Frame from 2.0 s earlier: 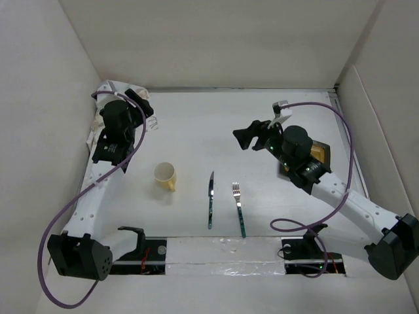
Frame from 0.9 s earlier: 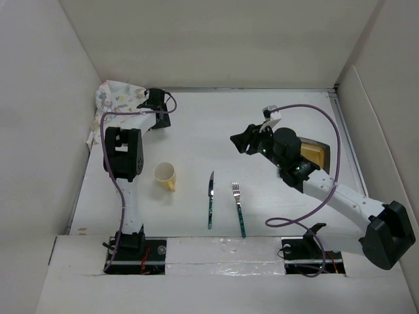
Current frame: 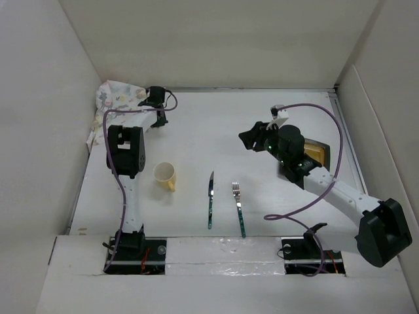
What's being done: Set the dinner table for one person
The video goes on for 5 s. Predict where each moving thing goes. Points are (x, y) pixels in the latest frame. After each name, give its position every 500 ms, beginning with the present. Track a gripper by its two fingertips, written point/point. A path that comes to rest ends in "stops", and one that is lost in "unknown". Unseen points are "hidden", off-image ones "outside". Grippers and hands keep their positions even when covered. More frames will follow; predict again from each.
animal-print cloth placemat: (119, 111) (157, 120) (208, 129) (207, 125) (207, 124) (207, 124) (207, 124) (207, 124) (206, 124) (204, 124) (201, 126)
robot's left gripper: (158, 125)/(160, 125) (188, 87)/(190, 86) (223, 97)/(237, 94) (166, 97)/(181, 89) (165, 118)/(178, 108) (161, 106)/(171, 96) (162, 103)/(169, 94) (168, 101)/(170, 99) (161, 99)/(162, 98) (148, 84)/(150, 83) (140, 83)/(142, 82)
robot's right gripper: (238, 135)/(246, 133) (237, 136)/(245, 135) (237, 138)/(237, 138) (223, 152)/(234, 151) (223, 152)/(237, 151) (224, 153)/(236, 152) (221, 154)/(232, 153) (223, 153)/(233, 152) (226, 147)/(226, 147) (222, 146)/(233, 145) (224, 150)/(236, 148)

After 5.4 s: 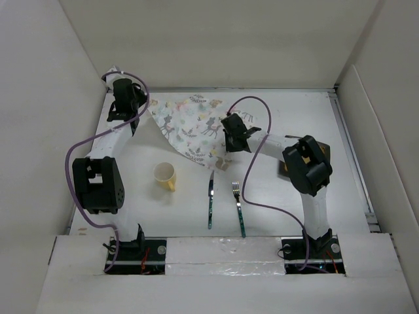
animal-print cloth placemat: (200, 128) (210, 120) (210, 120) (209, 120) (202, 122) (205, 125) (201, 113) (208, 112) (211, 134) (211, 135) (213, 137)
robot's left gripper: (140, 91)/(141, 90) (144, 104)/(145, 102) (148, 111)/(150, 110) (148, 113)/(150, 111) (142, 101)/(143, 100) (124, 71)/(125, 70) (131, 63)/(133, 62) (148, 129)/(149, 128) (144, 149)/(154, 137) (142, 157)/(152, 145) (138, 147)/(146, 135)
robot's right gripper: (232, 148)/(232, 148) (248, 122)/(255, 123) (247, 147)/(257, 147) (247, 148)/(247, 148) (255, 121)/(255, 121) (274, 81)/(274, 81) (263, 67)/(263, 67) (270, 123)/(270, 123) (273, 143)/(273, 143) (272, 153)/(272, 153) (277, 155)/(277, 155)

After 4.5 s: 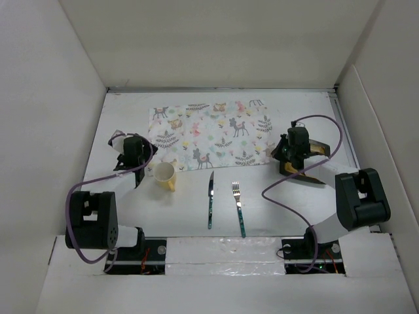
square amber plate with black rim: (305, 160) (305, 160) (305, 160) (305, 160) (305, 160) (305, 160) (303, 157) (316, 155) (310, 154) (307, 154) (304, 149)
robot's left gripper: (142, 157)/(152, 145) (138, 147)/(146, 135) (137, 134)/(144, 123) (154, 130)/(155, 129) (166, 151)/(175, 154) (162, 155)/(172, 159) stops
robot's right gripper: (272, 153)/(272, 153) (277, 155)/(277, 155) (276, 162)/(281, 164) (309, 148)/(309, 148) (328, 154)/(337, 168) (320, 162)/(327, 171) (323, 161)/(326, 165) (337, 159)/(337, 160) (324, 162)/(326, 167) (317, 163)/(319, 171) (314, 165)/(314, 165)

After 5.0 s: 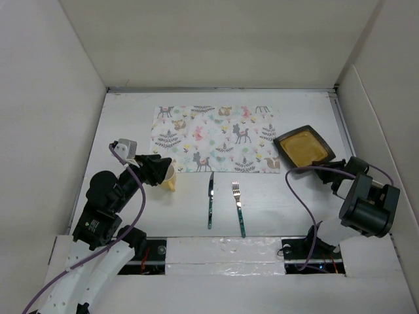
square amber plate with black rim: (304, 149) (318, 135) (228, 125) (212, 129) (210, 134) stops
yellow mug: (165, 176) (165, 176) (165, 176) (165, 176) (165, 176) (165, 176) (165, 176) (165, 176) (167, 176) (176, 168) (241, 94)
robot's left gripper: (161, 155)/(171, 158) (158, 153)/(171, 156) (140, 150)/(159, 150) (138, 150)/(158, 148) (139, 150)/(158, 148) (139, 150)/(158, 148) (144, 149)/(146, 149) (121, 153)/(136, 148) stops
robot's right gripper: (314, 164)/(314, 164) (326, 146)/(326, 146) (247, 125)/(247, 125) (229, 130)/(229, 130) (227, 136)/(227, 136) (228, 129)/(233, 133) (240, 128)/(240, 128) (169, 188)/(180, 178) (168, 187)/(175, 181) (179, 180)/(181, 178) (244, 102)/(247, 102)

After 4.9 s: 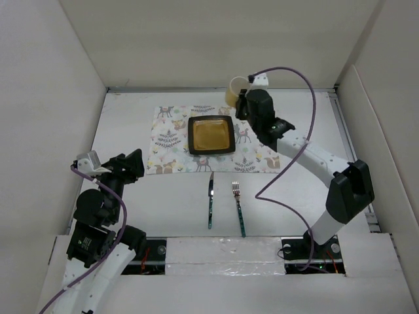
yellow mug: (237, 92) (267, 106) (264, 107) stops
green-handled fork: (239, 209) (239, 209) (239, 209) (239, 209) (239, 209) (239, 208) (233, 196) (213, 172) (170, 127) (171, 138) (172, 142)
robot's left gripper: (123, 153)/(139, 149) (124, 153)/(139, 149) (125, 152)/(140, 148) (125, 152)/(141, 148) (133, 150)/(135, 150) (136, 151)/(139, 150) (134, 151)/(142, 150) stops
robot's right gripper: (236, 104)/(238, 104) (266, 113)/(268, 113) (263, 110)/(265, 110) (259, 114)/(268, 115) (258, 121)/(258, 121) (235, 198)/(240, 197) (242, 215)/(242, 215) (206, 170)/(207, 170) (171, 135)/(172, 135) (172, 142)/(172, 142) (172, 148)/(175, 148)

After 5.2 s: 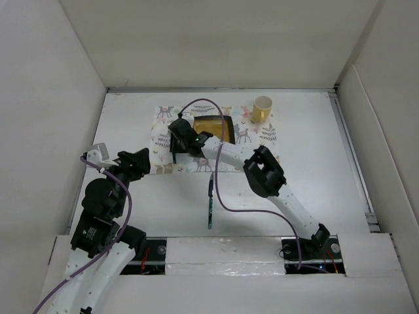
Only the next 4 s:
green-handled knife: (211, 200) (211, 200) (209, 199) (208, 187) (224, 153) (246, 131) (249, 132) stops
robot's right gripper: (172, 147)/(178, 147) (190, 158)/(190, 158) (207, 215)/(216, 211) (213, 209)/(213, 209) (231, 149)/(231, 149) (248, 140)/(248, 140) (250, 141)/(251, 141) (245, 128)/(254, 129) (317, 126)/(326, 126)

